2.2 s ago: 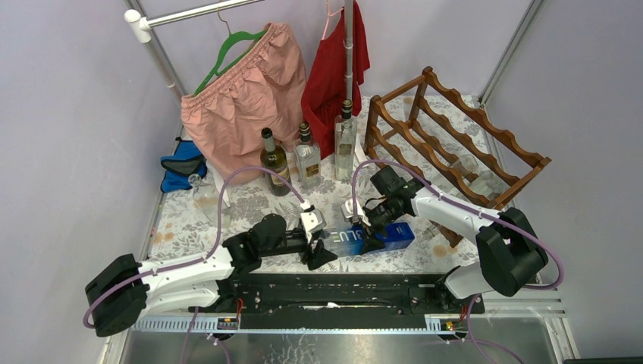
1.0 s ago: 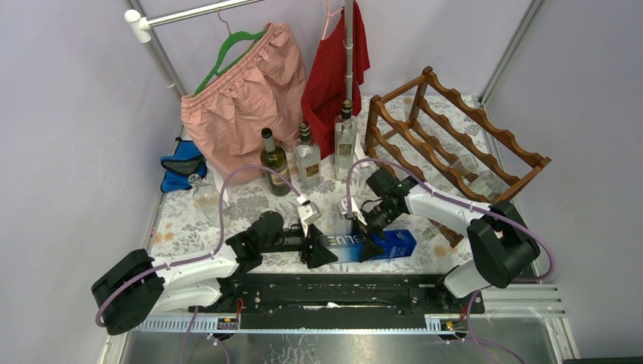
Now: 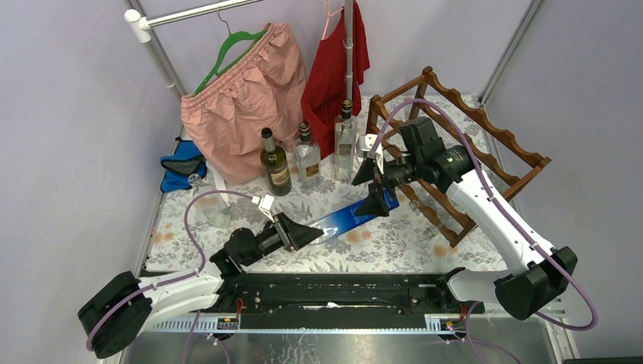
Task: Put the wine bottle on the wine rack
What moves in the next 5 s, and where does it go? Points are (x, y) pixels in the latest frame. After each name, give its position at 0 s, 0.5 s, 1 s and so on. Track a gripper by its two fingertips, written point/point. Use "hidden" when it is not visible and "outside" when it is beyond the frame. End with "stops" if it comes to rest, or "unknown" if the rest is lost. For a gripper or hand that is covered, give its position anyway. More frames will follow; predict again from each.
blue glass bottle: (349, 217) (348, 216) (350, 214) (355, 209) (360, 202) (363, 200) (366, 198) (371, 195) (376, 191) (384, 186) (392, 182)
robot's left gripper: (320, 232)/(325, 232) (322, 231)/(328, 229) (324, 233)/(330, 229) (330, 225)/(337, 221) (338, 217)/(344, 212) (340, 215)/(347, 210) (344, 212)/(350, 207) (349, 209)/(355, 202) (357, 205)/(363, 198) (367, 201)/(372, 194) (373, 199)/(379, 192)
robot's right gripper: (355, 213)/(353, 184) (360, 205)/(360, 171) (365, 208)/(365, 173) (369, 210)/(370, 177) (370, 212)/(371, 178) (371, 214)/(371, 181) stops

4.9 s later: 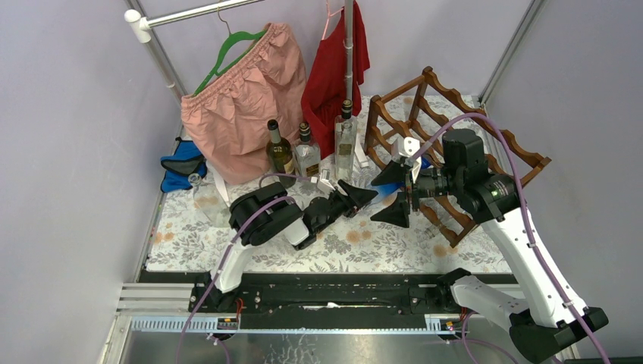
blue glass bottle: (391, 182) (398, 178) (403, 175) stops
robot's left gripper: (372, 199)/(378, 192) (378, 196)/(385, 190) (382, 193)/(390, 187) (383, 193)/(391, 187) (382, 196)/(393, 190) (374, 200)/(389, 195) (358, 221)/(378, 222) (346, 219)/(367, 223) (365, 206)/(379, 204) (369, 202)/(380, 199) (372, 202)/(380, 199)

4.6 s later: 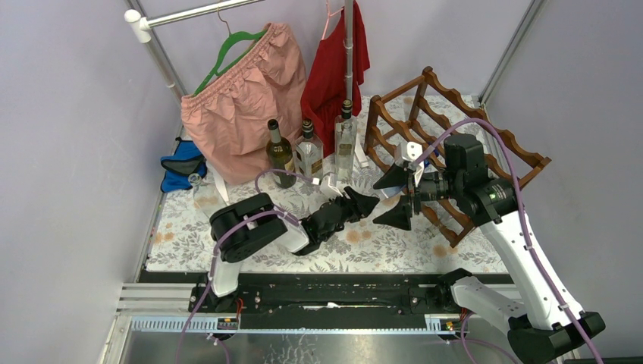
blue glass bottle: (405, 178) (409, 174) (411, 172) (412, 171) (413, 169) stops
robot's left gripper: (369, 202)/(379, 199) (373, 201)/(379, 198) (373, 199)/(379, 196) (374, 198)/(379, 195) (372, 198)/(376, 194) (373, 197)/(376, 193) (372, 195)/(375, 192) (376, 193)/(379, 189) stops

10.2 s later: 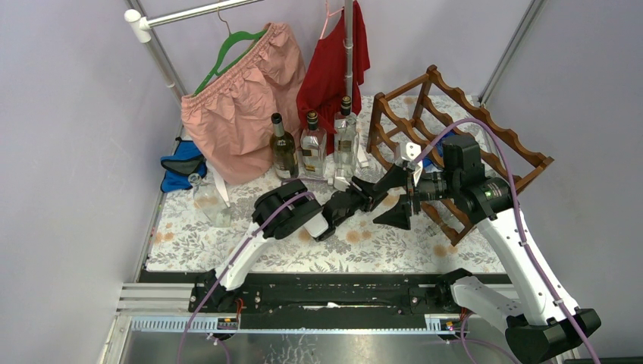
blue glass bottle: (423, 164) (423, 164) (423, 164) (423, 164) (422, 166) (422, 170) (428, 180) stops
wooden wine rack: (453, 154) (453, 154) (453, 154) (453, 154) (454, 157) (455, 162) (459, 174) stops
robot's left gripper: (385, 192)/(388, 184) (376, 226)/(382, 221) (351, 229)/(365, 239) (304, 221)/(321, 236) (308, 225)/(328, 240) (312, 222)/(333, 240) (314, 220)/(333, 239) (321, 178)/(343, 186) (345, 121)/(375, 126) (340, 114)/(363, 118) (346, 124)/(359, 127)
robot's right gripper: (374, 219)/(374, 188) (381, 208)/(388, 175) (414, 166)/(441, 144) (421, 163)/(443, 148) (429, 158)/(434, 155) (432, 171)/(436, 168) (434, 189)/(449, 178) (417, 165)/(442, 142) (403, 162)/(424, 138) stops

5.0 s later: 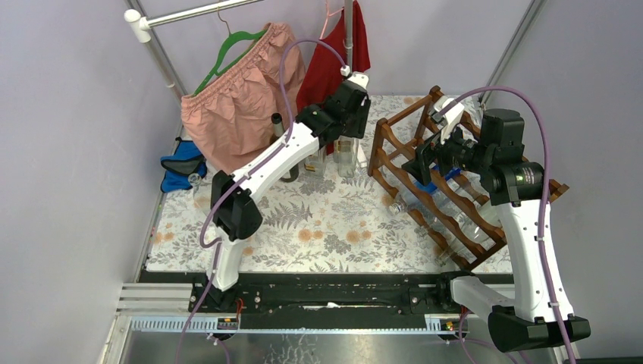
tall clear glass bottle: (345, 142) (342, 154) (336, 222) (339, 225) (339, 222) (341, 216) (345, 215) (354, 217) stops
robot's left gripper: (344, 123)/(360, 127) (341, 133)/(351, 135) (324, 196)/(331, 199) (315, 211)/(320, 212) (308, 204)/(313, 204) (308, 202)/(312, 201) (308, 204)/(311, 201) (311, 221)/(321, 223) (314, 237)/(318, 239) stops
robot's right gripper: (403, 165)/(424, 142) (401, 167)/(422, 143) (387, 192)/(394, 163) (361, 216)/(358, 182) (349, 224)/(348, 195) (344, 235)/(343, 207) (341, 229)/(342, 211) (355, 230)/(350, 211) stops

